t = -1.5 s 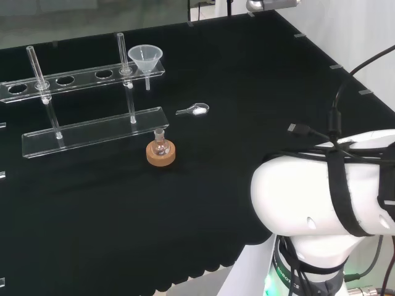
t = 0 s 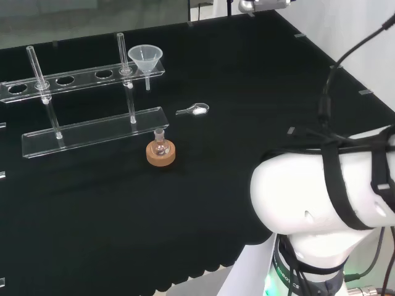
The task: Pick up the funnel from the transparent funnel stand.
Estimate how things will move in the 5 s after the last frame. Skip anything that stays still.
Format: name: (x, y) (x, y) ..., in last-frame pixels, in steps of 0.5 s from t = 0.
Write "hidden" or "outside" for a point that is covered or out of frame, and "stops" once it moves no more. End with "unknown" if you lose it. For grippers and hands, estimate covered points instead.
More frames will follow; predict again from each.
robot's hand: outside outside outside outside (141, 4) (133, 19) (129, 34) (132, 43) (132, 50) (135, 54) (137, 53)

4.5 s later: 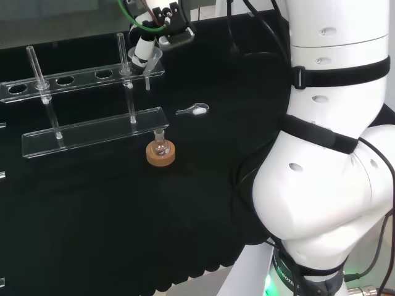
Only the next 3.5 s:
translucent plastic funnel: (146, 60) (146, 60) (146, 60) (146, 60) (146, 63) (146, 56) (146, 41) (149, 28)
robot's hand: (135, 54) (137, 53) (137, 55) (138, 58) (145, 59) (147, 56) (150, 44) (148, 28)

